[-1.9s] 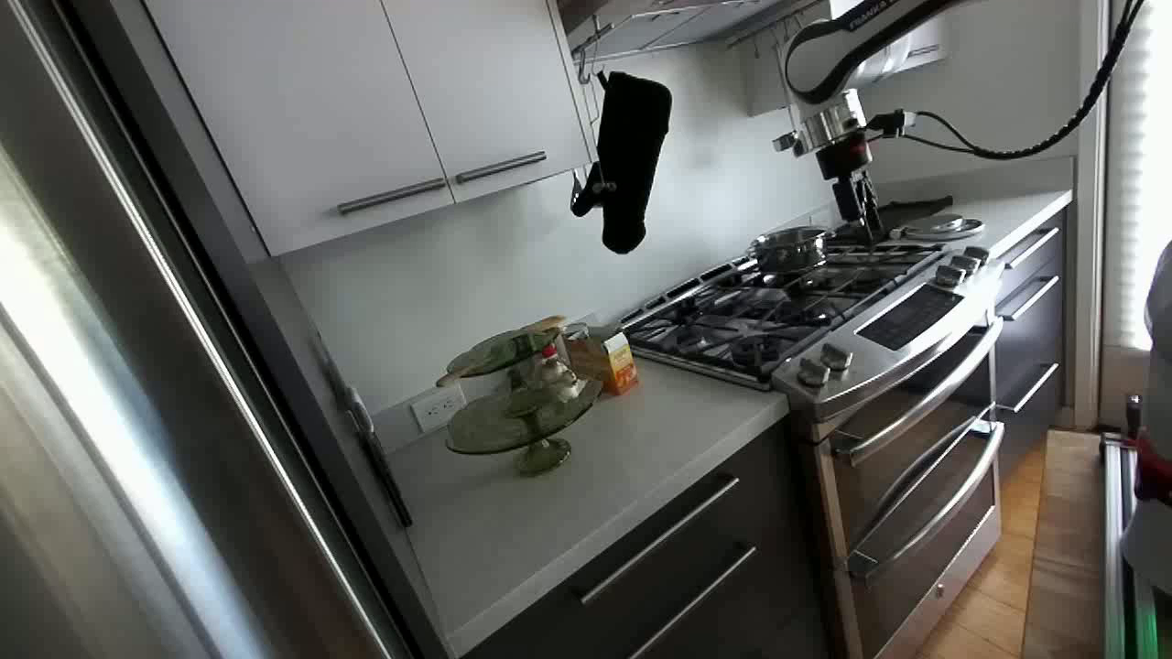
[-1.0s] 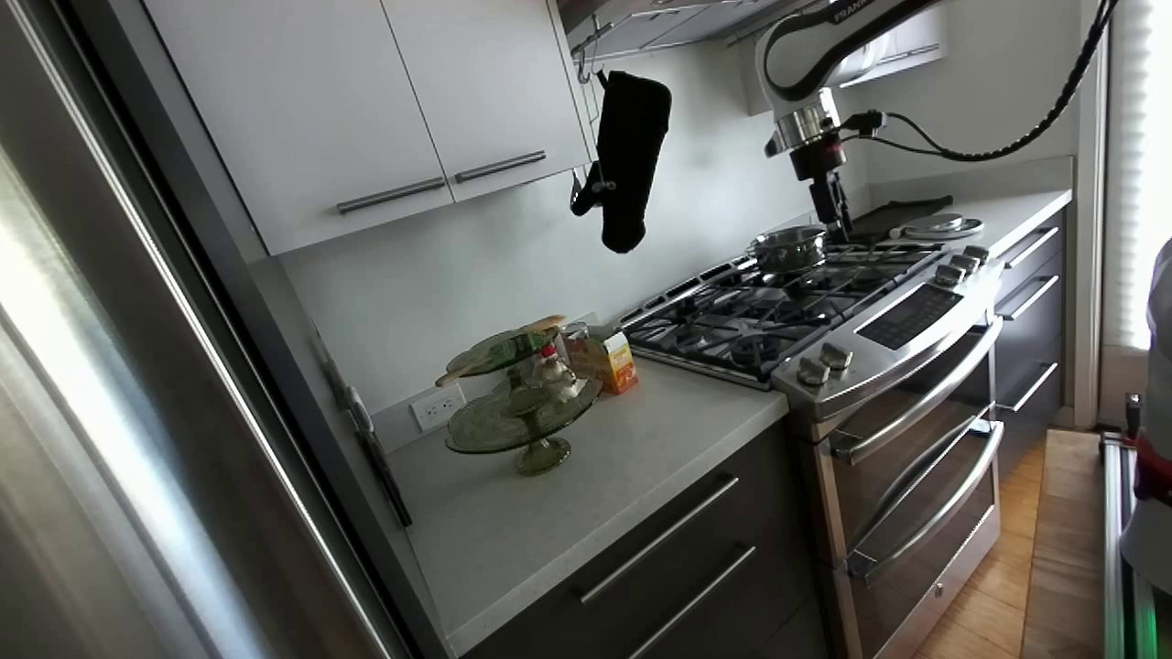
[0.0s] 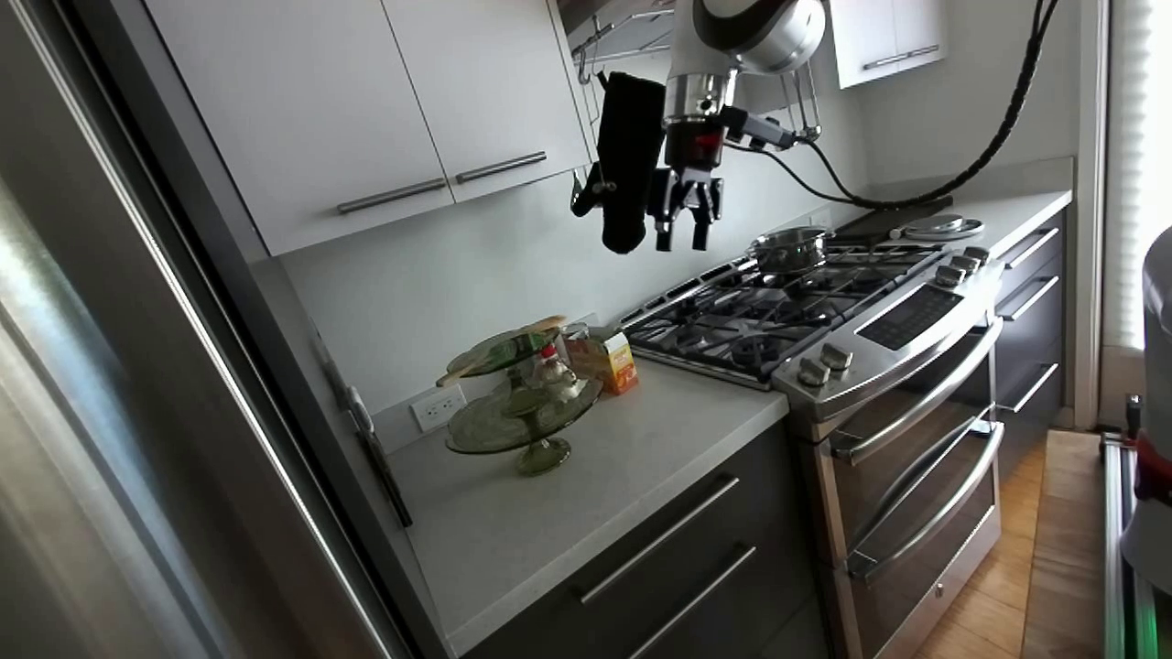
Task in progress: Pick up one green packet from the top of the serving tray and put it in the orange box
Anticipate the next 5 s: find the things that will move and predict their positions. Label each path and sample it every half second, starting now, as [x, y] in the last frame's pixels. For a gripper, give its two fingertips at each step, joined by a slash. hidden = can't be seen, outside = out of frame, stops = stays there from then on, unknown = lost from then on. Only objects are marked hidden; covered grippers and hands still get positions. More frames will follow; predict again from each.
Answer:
gripper: [698, 250]/[666, 252] [685, 250]/[650, 252] [646, 263]/[605, 263] [598, 300]/[547, 297] [570, 308]/[518, 302] [570, 307]/[518, 301] [558, 318]/[508, 314] [539, 327]/[494, 323] stops

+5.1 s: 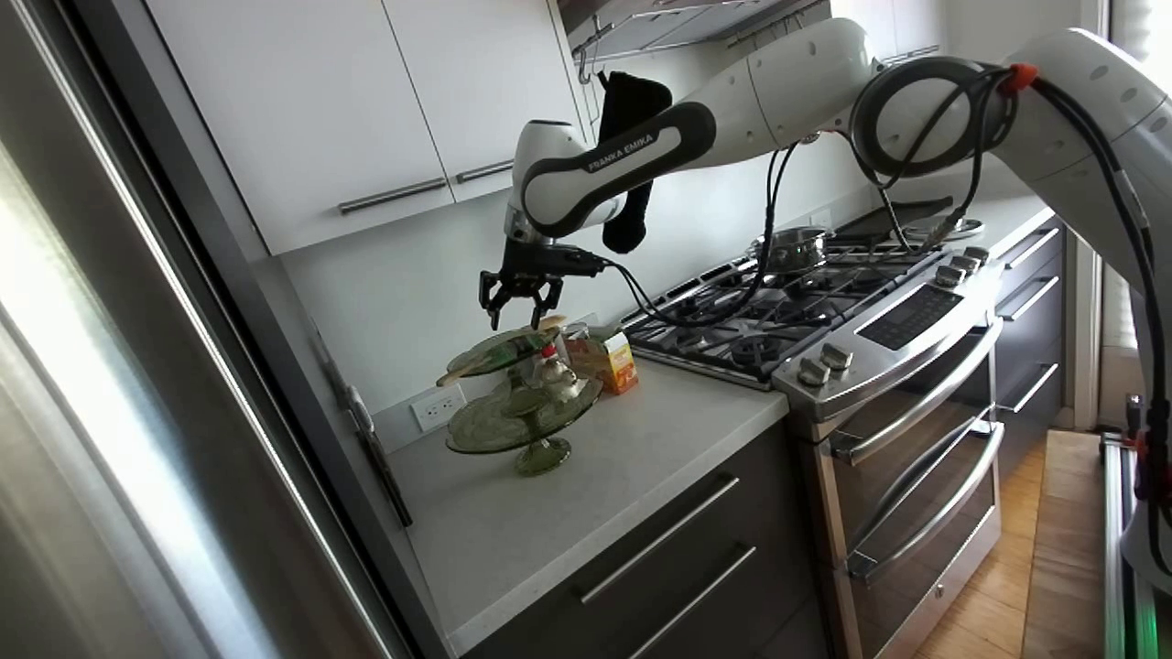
gripper: [533, 326]/[496, 327] [537, 333]/[501, 336] [537, 331]/[502, 334] [547, 332]/[510, 336] [545, 334]/[511, 339] [539, 337]/[507, 341] [532, 340]/[507, 343] [517, 345]/[517, 345] [515, 343]/[515, 343] [521, 344]/[519, 344] [519, 335]/[489, 337]

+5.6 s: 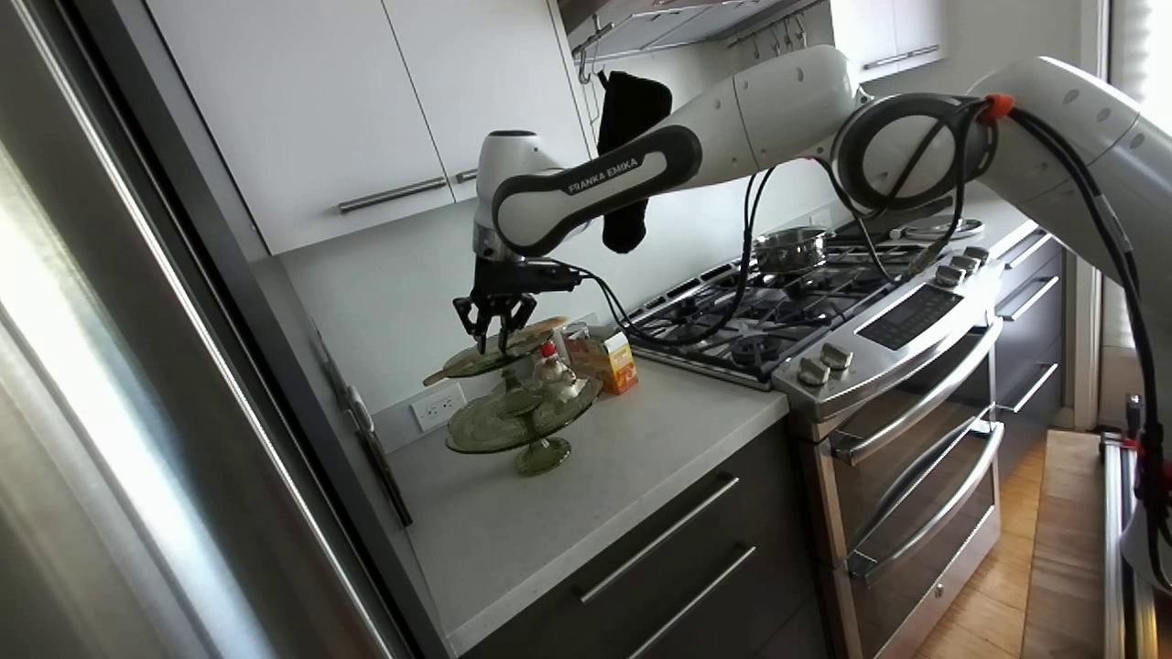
gripper: [501, 347]/[482, 350] [493, 346]/[493, 346] [502, 351]/[501, 351] [504, 348]/[503, 348] [506, 330]/[482, 334] [509, 325]/[455, 316] [511, 355]/[459, 335] [506, 351]/[454, 331] [509, 366]/[461, 340] [521, 379]/[479, 348] [526, 366]/[494, 335]

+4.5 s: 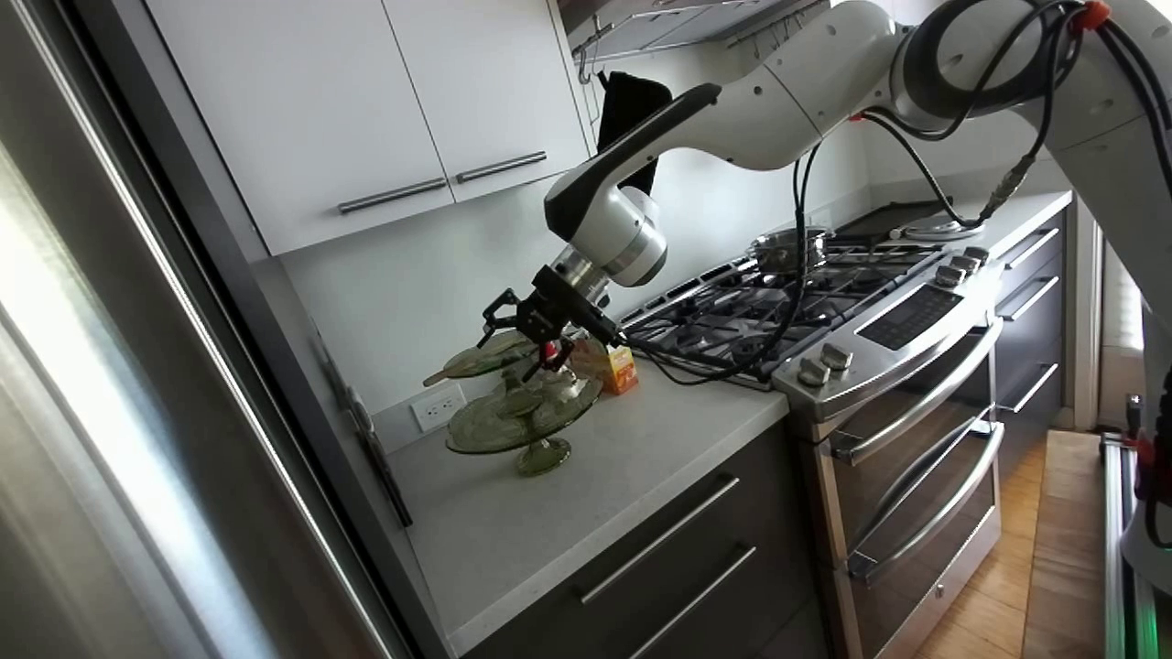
green packet: [513, 350] [513, 350] [513, 350] [513, 350] [513, 350] [513, 350] [512, 351] [507, 350] [499, 335] [494, 319] [545, 300]
gripper: [522, 379]/[480, 348] [525, 366]/[495, 336] [525, 370]/[503, 348] [526, 371]/[504, 349] [523, 367]/[504, 348] [518, 364]/[504, 349] [517, 368]/[503, 353] [508, 361]/[504, 357] [504, 353]/[503, 352] [497, 317]/[496, 317] [543, 296]/[542, 296]

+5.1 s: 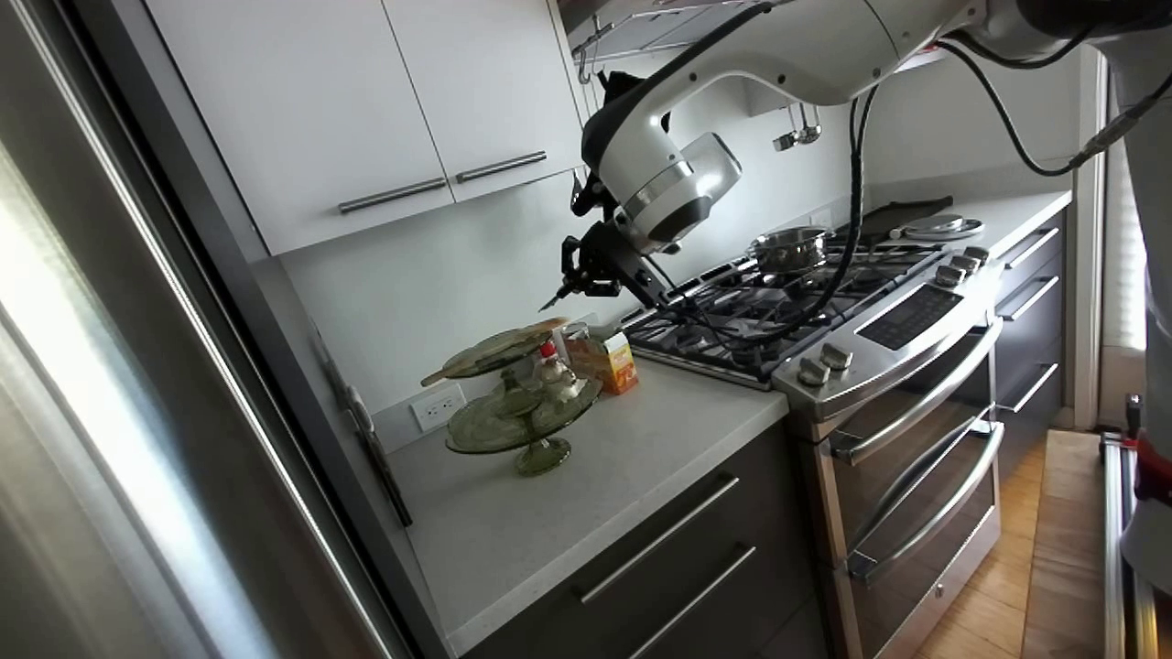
green packet: [559, 295] [578, 294] [597, 293] [604, 300] [602, 311] [601, 322] [603, 329] stops
gripper: [560, 294]/[559, 294] [605, 295]/[605, 294] [604, 293]/[604, 293] [598, 297]/[598, 297] [594, 313]/[594, 312] [596, 323]/[596, 322] [599, 326]/[598, 325] [606, 330]/[604, 329] [601, 310]/[581, 295] [615, 311]/[579, 290] [639, 307]/[599, 298]

